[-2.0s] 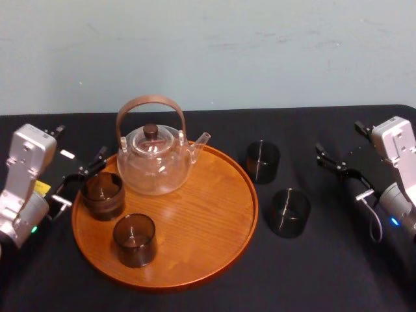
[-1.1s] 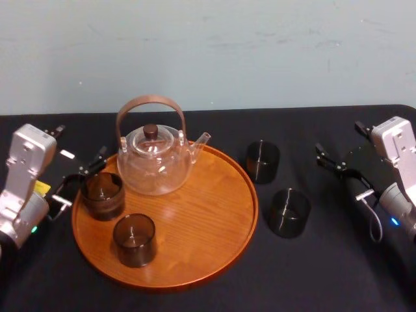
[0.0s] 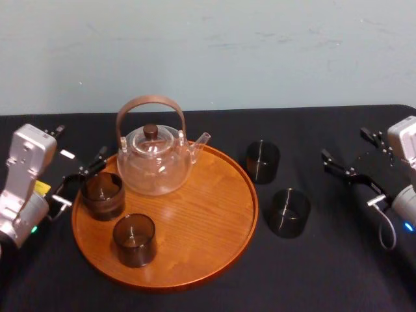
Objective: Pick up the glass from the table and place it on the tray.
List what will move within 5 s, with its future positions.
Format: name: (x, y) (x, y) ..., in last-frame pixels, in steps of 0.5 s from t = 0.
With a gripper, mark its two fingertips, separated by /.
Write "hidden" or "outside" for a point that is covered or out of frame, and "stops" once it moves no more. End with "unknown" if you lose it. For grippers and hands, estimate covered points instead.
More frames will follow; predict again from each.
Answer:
robot's right gripper: (325, 149)/(362, 130) (335, 171)/(370, 151) (334, 204)/(365, 180) (322, 222)/(351, 195) (305, 226)/(332, 199) (297, 224)/(324, 200) (293, 221)/(320, 198) (286, 219)/(313, 197) (280, 217)/(306, 194) (274, 216)/(300, 193) (275, 215)/(299, 193)

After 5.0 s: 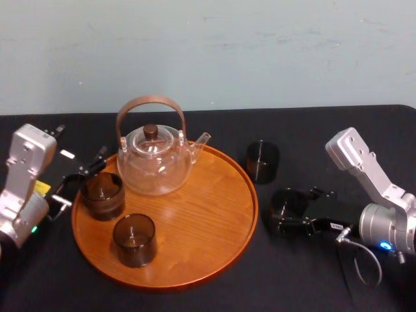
smoky brown glass cup: (288, 213) (288, 213) (280, 201) (273, 189) (249, 193) (221, 208) (209, 219) (209, 225) (210, 227) stops
robot's right gripper: (275, 215)/(299, 193) (275, 215)/(298, 194) (281, 206)/(304, 184) (270, 189)/(292, 164) (236, 196)/(255, 168) (208, 215)/(226, 185) (196, 225)/(213, 195) (197, 231)/(214, 202) (198, 233)/(215, 205) stops

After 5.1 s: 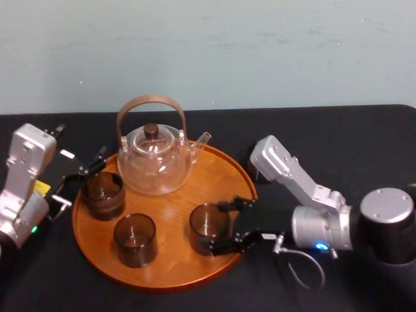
robot's right gripper: (200, 238)/(219, 206) (228, 249)/(245, 215) (266, 217)/(287, 188) (278, 190)/(305, 171) (278, 177)/(307, 161) (271, 172)/(300, 157) (264, 166)/(293, 151) (257, 163)/(285, 148) (254, 160)/(282, 146) (250, 159)/(278, 144) (250, 158)/(278, 144)

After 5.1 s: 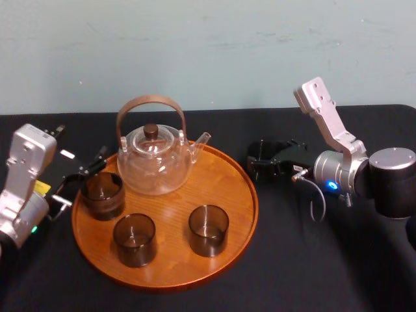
smoky brown glass cup: (263, 162) (264, 162) (266, 158) (254, 159) (240, 163) (225, 166) (223, 174) (225, 181) (225, 183) stops
robot's right gripper: (250, 158)/(278, 144) (251, 157)/(277, 144) (254, 155)/(279, 142) (247, 145)/(272, 128) (223, 157)/(247, 136) (212, 166)/(234, 144) (213, 174)/(235, 153) (214, 181)/(236, 161) (215, 183)/(237, 163) (214, 184)/(238, 161) (217, 185)/(241, 162)

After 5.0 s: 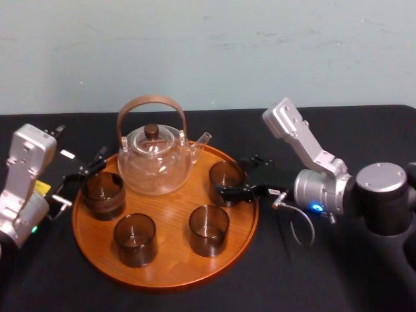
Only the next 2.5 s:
robot's right gripper: (217, 185)/(241, 162) (241, 189)/(264, 163) (279, 172)/(307, 148) (304, 153)/(339, 138) (301, 149)/(337, 136) (301, 149)/(337, 136)

